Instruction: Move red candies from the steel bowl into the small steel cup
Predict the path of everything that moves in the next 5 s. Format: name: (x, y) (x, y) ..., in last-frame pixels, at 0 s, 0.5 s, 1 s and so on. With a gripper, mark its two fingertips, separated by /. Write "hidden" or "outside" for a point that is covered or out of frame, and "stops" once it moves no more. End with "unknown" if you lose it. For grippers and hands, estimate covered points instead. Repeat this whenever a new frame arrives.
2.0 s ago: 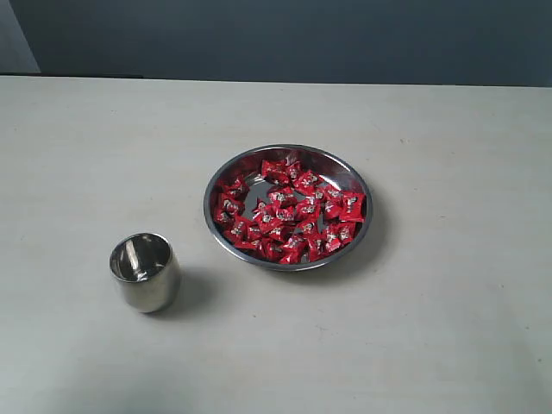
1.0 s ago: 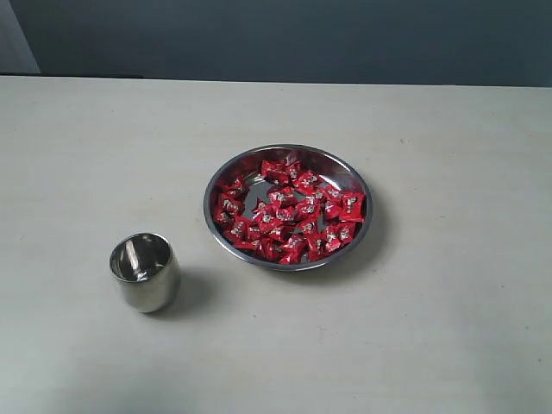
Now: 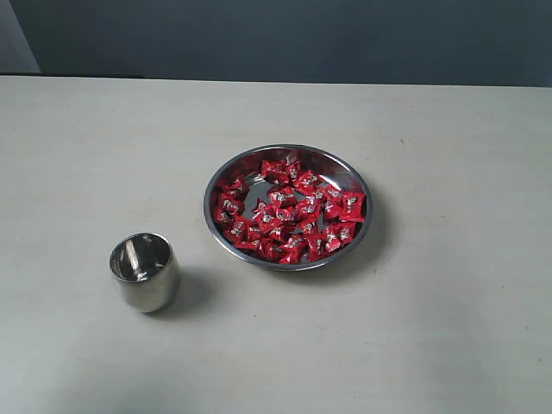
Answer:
red wrapped candy: (234, 187) (234, 187) (234, 187) (234, 187) (234, 187) (234, 187) hidden hidden (202, 196) (159, 243) (149, 261)
robot's right gripper: outside (386, 101)/(414, 105) (258, 148)/(285, 142) (229, 158)/(255, 150) (236, 185)/(261, 177) (223, 179)/(249, 170) (220, 193)/(245, 184) (226, 186)/(237, 183) (147, 211)/(159, 206) (121, 248)/(134, 240) (123, 251)/(140, 239)

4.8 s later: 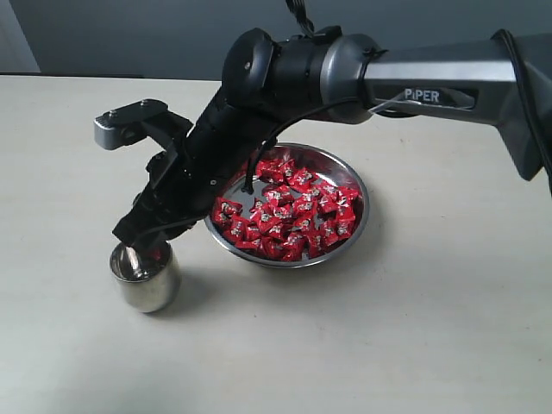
red wrapped candy: (152, 256) (145, 269) (142, 274) stops
robot's right gripper: (124, 250)/(140, 239) (130, 242)/(146, 229) (203, 180)/(219, 171) (219, 210)/(235, 198) (213, 214)/(238, 195) (218, 217)/(237, 204) (225, 198)/(225, 198) (220, 194)/(227, 189) (218, 211)/(239, 195) (230, 210)/(237, 205) (238, 204)/(238, 204)

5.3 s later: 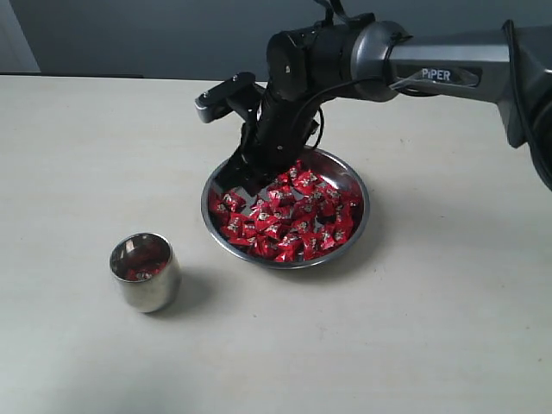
red wrapped candy: (264, 220) hidden hidden (245, 204) (220, 167) (138, 237) (152, 263) (147, 272) stops
robot's right gripper: (242, 195)/(253, 188) (256, 228)/(277, 212) (258, 227)/(264, 223) (255, 207)/(255, 207) (222, 178)/(222, 178) (141, 238)/(141, 238) (138, 257)/(146, 250) (198, 222)/(216, 207) (238, 225)/(254, 214) (231, 236)/(254, 220) (230, 239)/(249, 226)

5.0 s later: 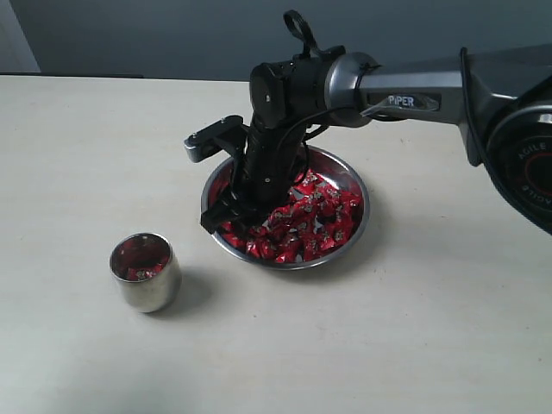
red wrapped candy: (304, 207) (304, 207) (304, 207) (304, 207) (304, 207) (304, 207) (301, 208) (256, 211) (182, 214) (151, 243) (152, 260)
robot's right gripper: (230, 239)/(249, 226) (240, 232)/(240, 232) (231, 239)/(248, 227) (241, 238)/(248, 232) (244, 219)/(244, 219) (279, 213)/(293, 202) (295, 224)/(314, 209) (304, 215)/(304, 215) (199, 206)/(199, 206) (145, 250)/(145, 250) (138, 269)/(155, 253)

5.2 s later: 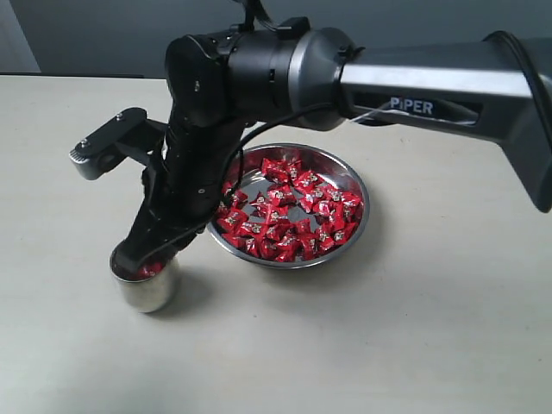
red wrapped candy: (301, 227) (301, 227) hidden hidden hidden hidden (297, 224) (293, 225) (288, 226) (278, 205) hidden
robot's right gripper: (148, 264)/(166, 245) (257, 215)/(274, 203) (282, 245)/(298, 232) (288, 254)/(303, 241) (300, 252)/(306, 247) (288, 235)/(288, 235) (275, 220)/(285, 211) (284, 228)/(301, 214) (291, 235)/(299, 228) (288, 215)/(289, 215) (207, 194)/(208, 193)

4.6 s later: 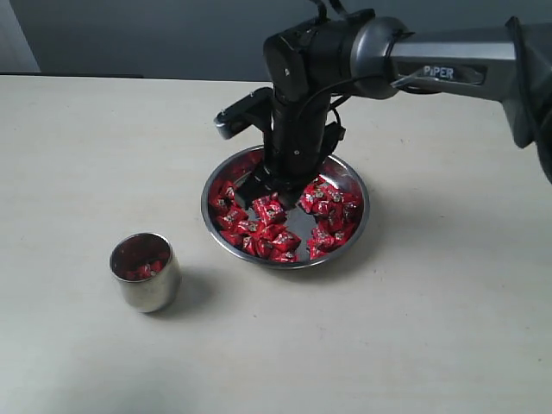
red wrapped candy: (275, 199) hidden hidden (147, 258) stops
red wrapped candy: (286, 241) (286, 241) (286, 241) (286, 241) (286, 241) (286, 241) (285, 240) (269, 238) (262, 229) (192, 220) (143, 234)
robot's right gripper: (282, 205)/(282, 205) (183, 205)/(184, 204) (144, 241)/(145, 240) (131, 259)/(148, 244) (222, 196)/(238, 187) (267, 242)/(282, 232) (263, 252)/(288, 236) (269, 253)/(285, 243) (274, 245)/(276, 244) (221, 198)/(223, 196) (138, 240)/(141, 238)

